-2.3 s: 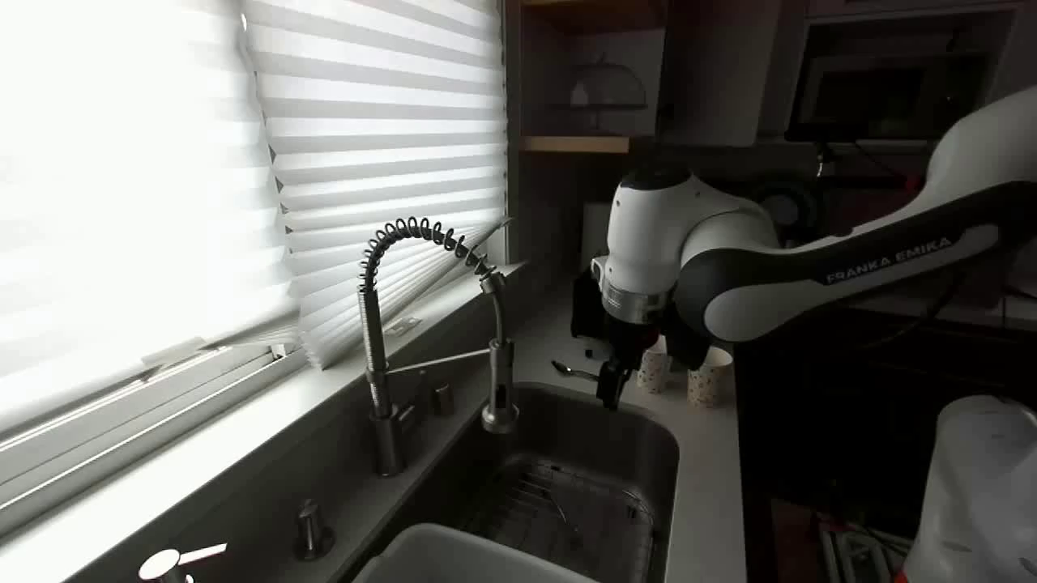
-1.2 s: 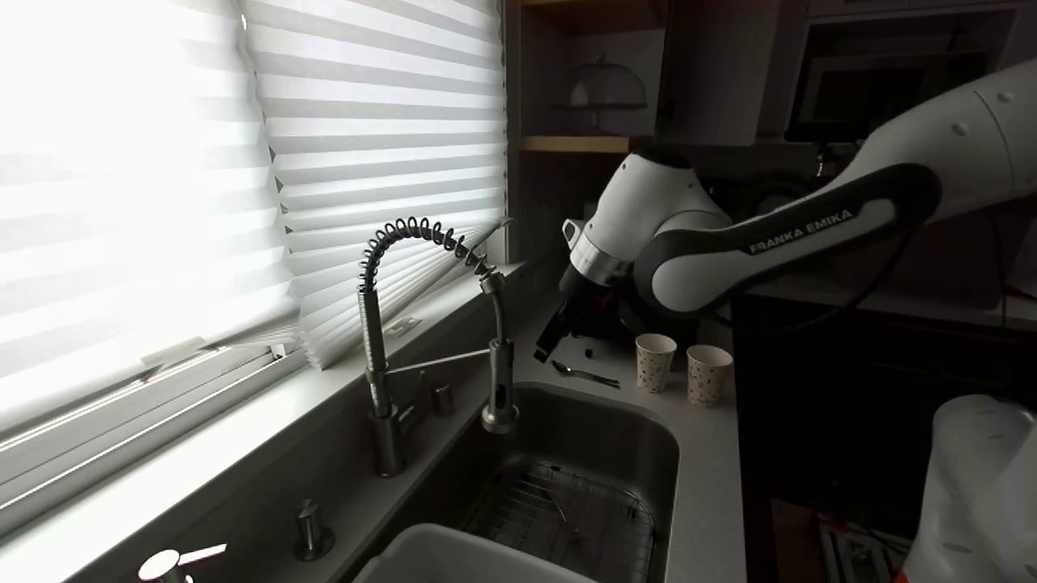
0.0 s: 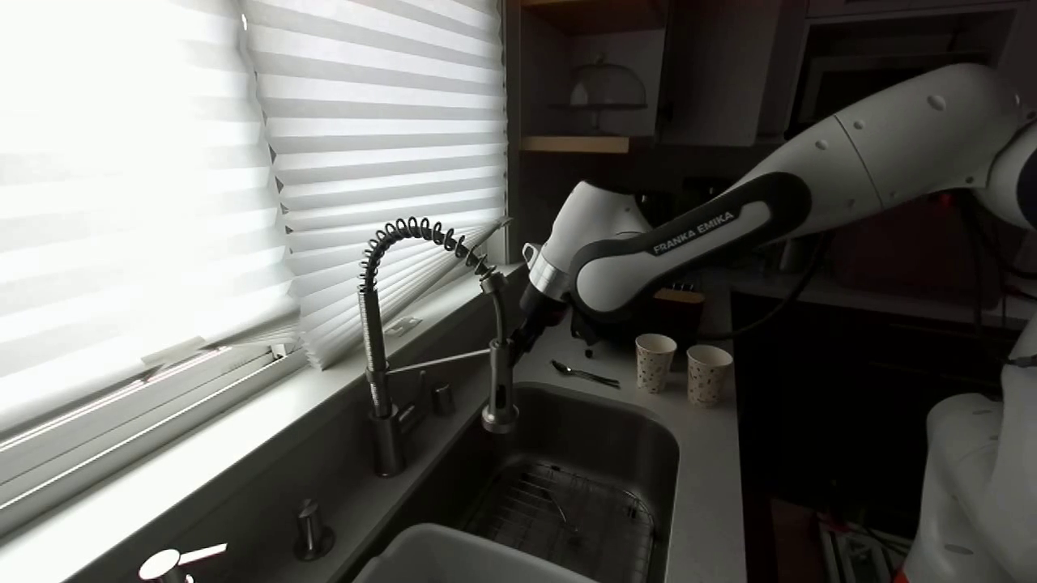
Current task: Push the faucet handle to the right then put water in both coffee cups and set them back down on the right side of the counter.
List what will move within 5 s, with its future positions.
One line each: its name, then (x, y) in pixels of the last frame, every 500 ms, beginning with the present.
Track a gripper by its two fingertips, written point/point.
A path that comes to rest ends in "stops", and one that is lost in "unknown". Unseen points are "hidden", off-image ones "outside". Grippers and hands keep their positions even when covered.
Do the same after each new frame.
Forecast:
gripper: (524, 350)/(504, 374) (484, 348)/(467, 370) (459, 352)/(441, 372) (444, 357)/(425, 377) (438, 357)/(419, 376) (444, 354)/(425, 374) (452, 352)/(431, 371) (487, 342)/(469, 360) (559, 350)/(542, 365) (579, 349)/(563, 364) (586, 345)/(569, 358)

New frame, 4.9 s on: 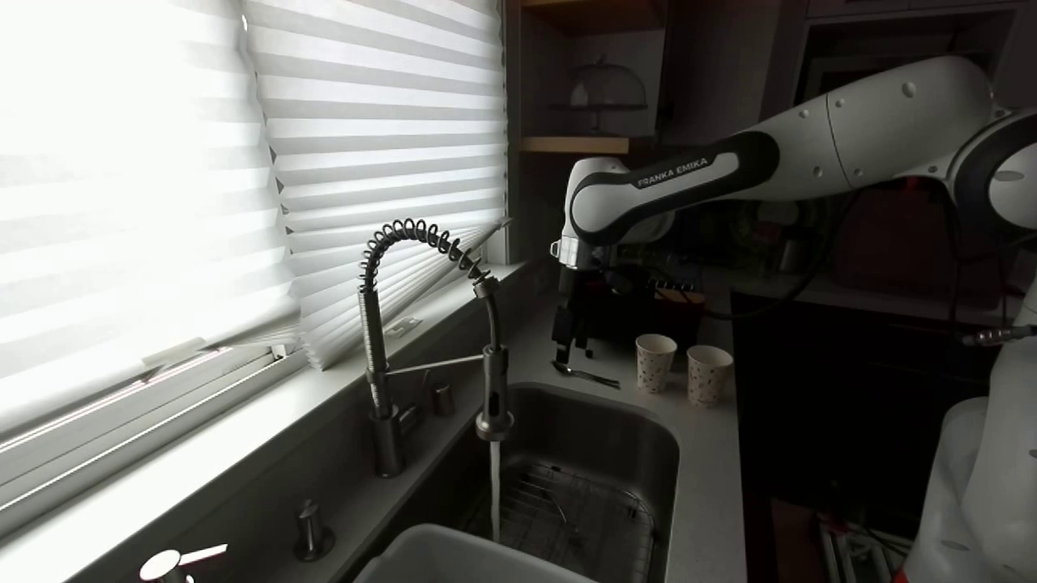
gripper: (580, 348)/(564, 362) (634, 323)/(612, 333) (728, 305)/(709, 310) (762, 314)/(746, 320) (769, 313)/(756, 322) (752, 314)/(739, 327) (743, 328)/(727, 339) (733, 338)/(717, 347) (725, 349)/(719, 353) stops

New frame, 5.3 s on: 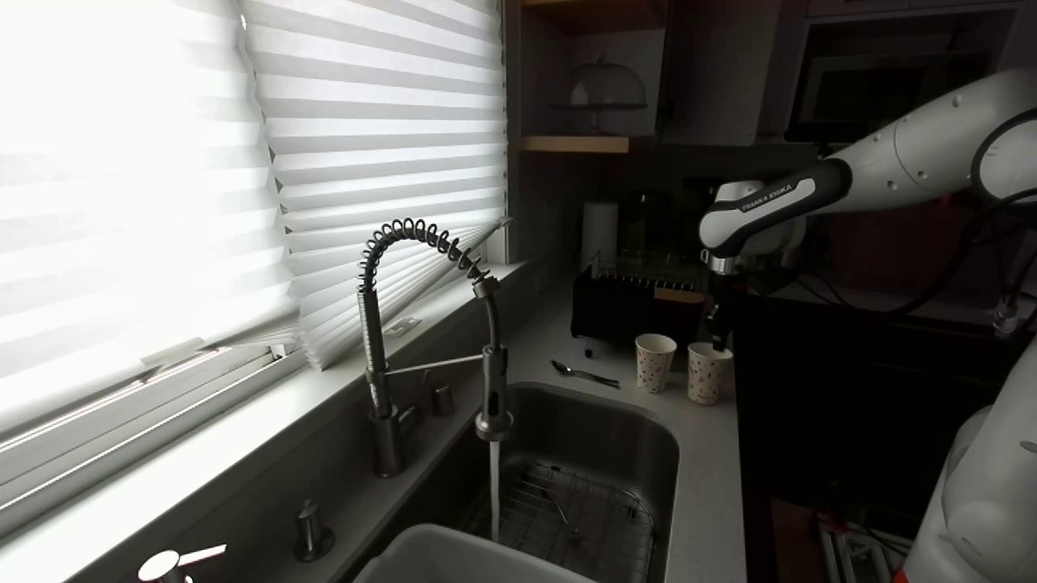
patterned paper cup: (708, 372) (708, 374) (705, 370) (701, 366) (687, 355) (649, 365) (628, 373) (594, 383) (536, 418) (513, 430) (501, 447)
gripper: (720, 350)/(719, 351) (720, 348)/(713, 353) (715, 350)/(708, 356) (708, 348)/(707, 348) (696, 329)/(695, 330) (645, 334)/(645, 335) (628, 341)/(628, 342) (594, 350)/(594, 351) (543, 386)/(543, 387) (519, 398)/(519, 399) (510, 414)/(510, 415)

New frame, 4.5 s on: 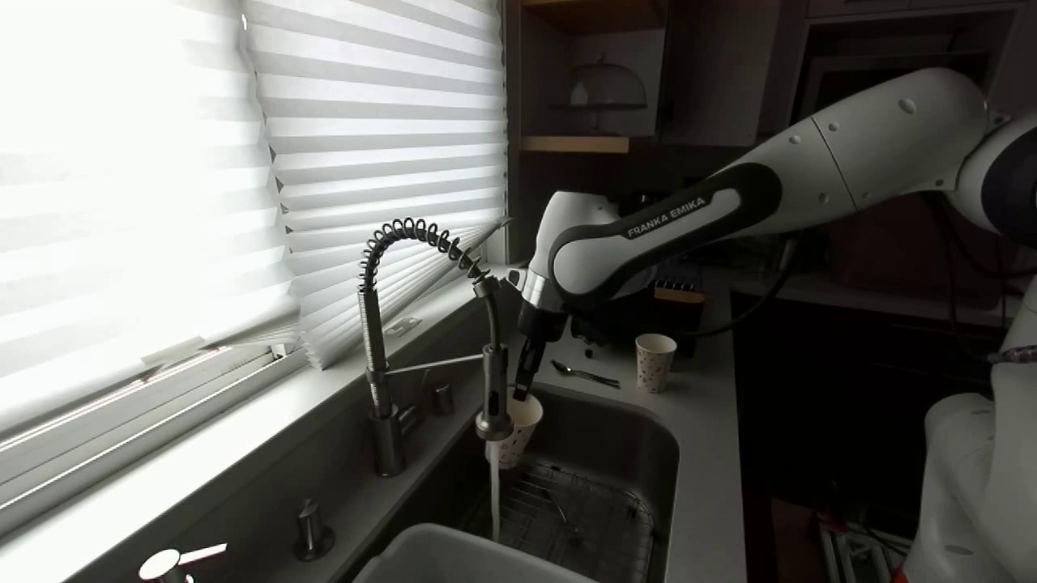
patterned paper cup: (514, 429) (501, 446) (498, 455) (495, 463) (496, 461) (509, 431) (524, 385) (530, 361) (524, 340) stops
gripper: (520, 398)/(520, 399) (510, 413)/(510, 414) (505, 423)/(505, 424) (501, 433)/(500, 434) (501, 433)/(501, 434) (510, 417)/(510, 418) (534, 362)/(533, 362) (543, 339)/(542, 339) (540, 326)/(539, 326) stops

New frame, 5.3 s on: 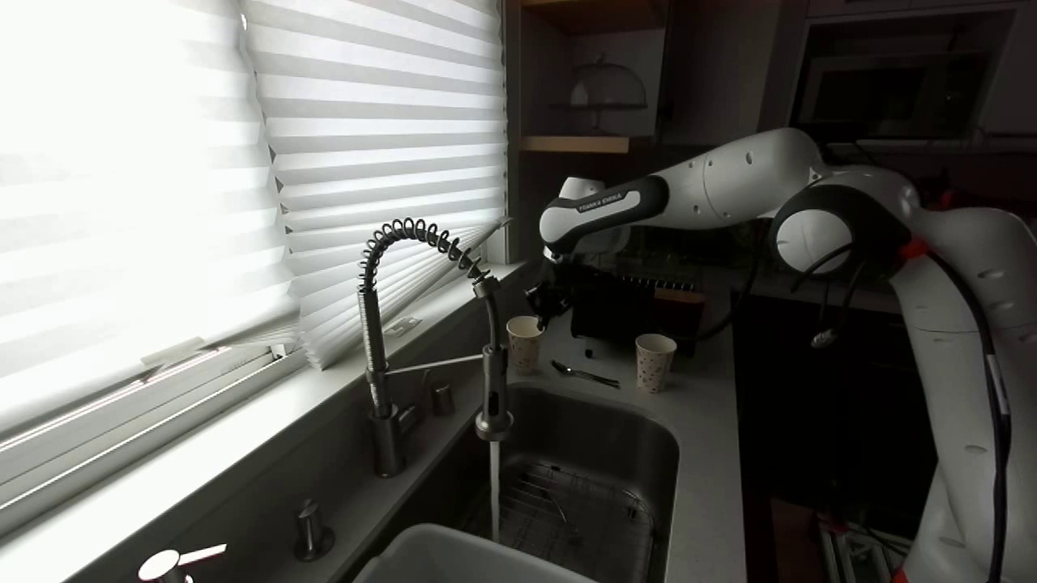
gripper: (543, 330)/(542, 330) (543, 335)/(538, 335) (556, 312)/(532, 310) (590, 302)/(554, 301) (600, 306)/(563, 304) (628, 313)/(588, 312) (660, 320)/(620, 321) (682, 330)/(643, 334) (697, 329)/(660, 336) (699, 340)/(663, 346) (693, 345)/(668, 349)

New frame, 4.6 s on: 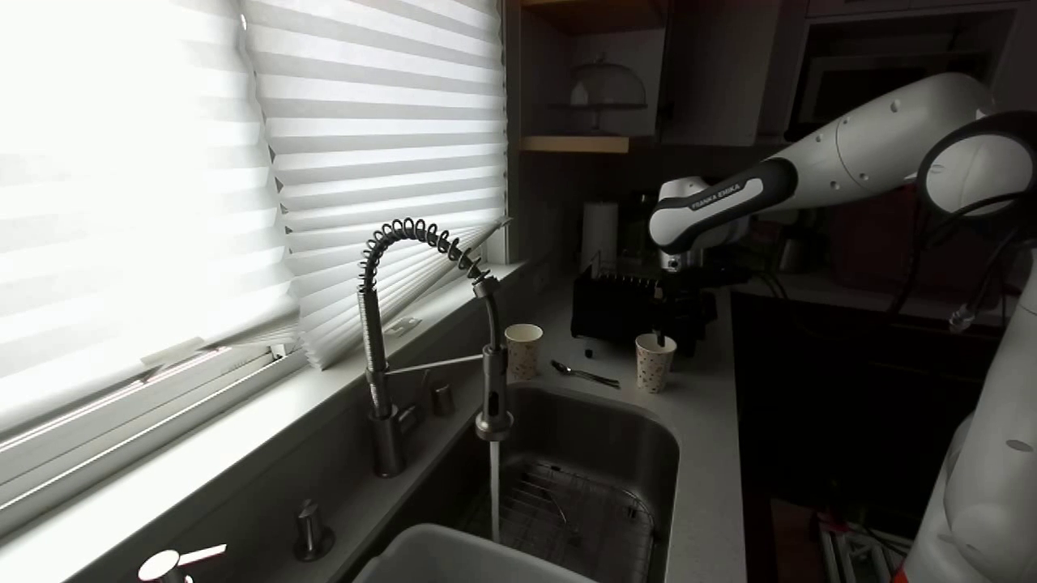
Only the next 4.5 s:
patterned paper cup: (653, 363) (649, 364) (642, 363) (606, 365) (566, 402) (540, 439) (526, 448) (508, 457) stops
gripper: (700, 340)/(664, 346) (689, 348)/(669, 351) (663, 353)/(661, 354) (625, 347)/(624, 348) (579, 384)/(578, 385) (554, 416)/(553, 417) (541, 424)/(540, 425) (521, 433)/(520, 434) stops

